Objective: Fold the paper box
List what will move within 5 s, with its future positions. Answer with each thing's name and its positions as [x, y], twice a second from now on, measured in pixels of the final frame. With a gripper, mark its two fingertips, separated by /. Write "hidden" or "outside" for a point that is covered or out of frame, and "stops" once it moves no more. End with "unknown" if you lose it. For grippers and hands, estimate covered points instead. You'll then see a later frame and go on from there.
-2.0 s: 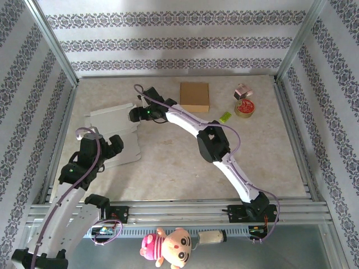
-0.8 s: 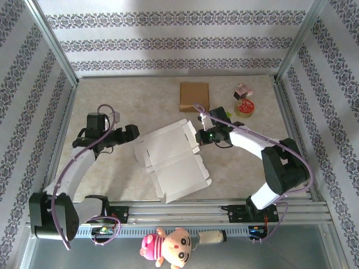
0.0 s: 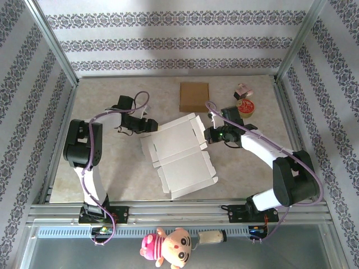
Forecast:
white and teal paper box: [179, 155] [185, 155] [188, 150] [185, 145] [185, 145] [185, 144] [186, 141] [184, 141] [182, 143] stops
robot's left gripper: [151, 131]/[159, 130] [158, 131]/[159, 131] [167, 121]/[167, 121] [168, 113]/[168, 113] [167, 114]/[167, 114] [168, 113]/[168, 113] [146, 111]/[157, 113] [143, 128]/[155, 126] [151, 115]/[157, 112] [161, 109]/[162, 109] [165, 115]/[165, 115]
robot's right gripper: [205, 135]/[205, 135] [206, 135]/[206, 135] [207, 117]/[220, 112] [199, 115]/[202, 106] [191, 113]/[193, 107] [189, 112]/[189, 111] [190, 104]/[190, 104] [192, 120]/[192, 120] [190, 122]/[190, 122] stops

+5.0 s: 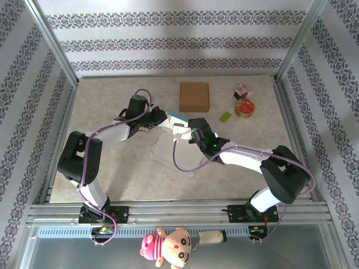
robot's left gripper: [167, 117]/[167, 117] [159, 114]/[161, 113] [155, 130]/[160, 131] [161, 130]/[168, 131] [162, 131]/[170, 131] [155, 127]/[165, 130] [162, 130]/[167, 130] [165, 126]/[167, 127] [164, 132]/[169, 133] [159, 128]/[167, 131] [160, 132]/[167, 134]
robot's right gripper: [190, 123]/[190, 122] [191, 123]/[191, 122] [199, 120]/[199, 119] [204, 118]/[204, 118] [201, 119]/[201, 119] stops

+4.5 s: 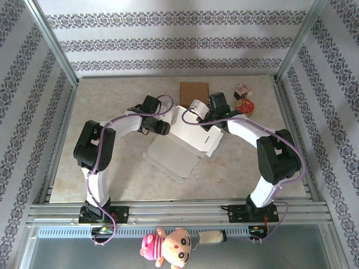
robot's left gripper: [158, 128]/[167, 131] [160, 132]/[167, 134] [163, 132]/[165, 133] [169, 132]/[171, 132] [171, 132]/[174, 133] [153, 109]/[160, 112] [158, 121]/[163, 125] [164, 123]/[166, 124] [161, 117]/[161, 117] [165, 117]/[165, 117] [165, 118]/[165, 118]
robot's right gripper: [199, 118]/[199, 118] [199, 118]/[199, 118] [200, 118]/[200, 118] [201, 117]/[201, 117] [201, 116]/[201, 116] [197, 117]/[197, 117] [194, 117]/[194, 117] [194, 117]/[194, 117] [185, 131]/[192, 114] [195, 104]/[203, 104] [189, 118]/[195, 119]

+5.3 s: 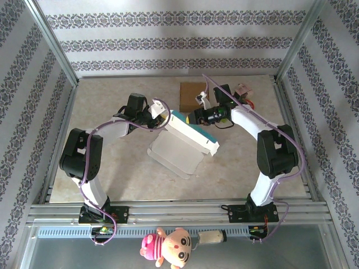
white and teal paper box: [183, 143] [174, 151] [166, 159] [163, 162] [161, 166] [172, 160] [187, 149] [191, 146] stops
robot's left gripper: [165, 118]/[165, 118] [170, 126]/[170, 126] [167, 124]/[173, 130] [146, 113]/[155, 118] [147, 121]/[156, 125] [146, 121]/[155, 125] [150, 123]/[157, 127] [156, 119]/[160, 124] [168, 122]/[170, 128] [169, 124]/[172, 131] [172, 126]/[174, 133]
robot's right gripper: [187, 122]/[191, 122] [183, 128]/[187, 127] [186, 129]/[190, 127] [184, 137]/[193, 132] [183, 156]/[190, 152] [192, 141]/[193, 141] [196, 123]/[196, 122] [196, 120]/[196, 120] [195, 121]/[195, 120] [197, 126]/[197, 125] [198, 126]/[198, 125]

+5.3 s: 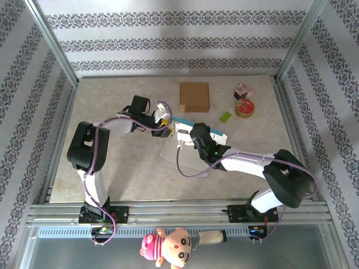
robot's left gripper: [171, 124]/[174, 131] [163, 114]/[167, 124] [158, 118]/[162, 126] [170, 123]/[171, 130] [173, 123]/[176, 131] [176, 123]/[178, 126] [178, 124]/[178, 125] [179, 125]/[180, 125] [181, 125]/[182, 127] [178, 128]/[181, 132] [178, 128]/[178, 129]
robot's right gripper: [198, 128]/[198, 126] [198, 128]/[198, 126] [198, 128]/[198, 126] [198, 128]/[198, 125] [198, 128]/[198, 125] [198, 129]/[198, 125] [189, 149]/[193, 129] [195, 127]/[204, 126] [190, 131]/[197, 131] stops

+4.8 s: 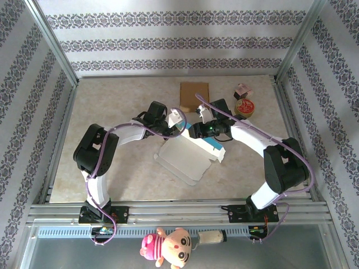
white and teal paper box: [189, 149] [186, 147] [184, 147] [184, 147] [183, 147] [183, 145] [181, 140] [180, 139] stops
robot's left gripper: [178, 129]/[179, 131] [179, 126]/[180, 126] [179, 126]/[179, 126] [176, 124]/[179, 127] [175, 123]/[179, 126] [179, 124]/[179, 124] [163, 121]/[163, 121] [152, 123]/[159, 124] [146, 107]/[154, 105] [156, 117]/[162, 115] [157, 117]/[162, 115]
robot's right gripper: [190, 133]/[196, 132] [189, 132]/[196, 132] [188, 133]/[195, 133] [188, 134]/[195, 133] [188, 134]/[196, 134] [188, 135]/[197, 134] [198, 109]/[213, 111] [203, 114]/[216, 117] [196, 118]/[208, 122] [194, 121]/[204, 125] [191, 119]/[197, 121]

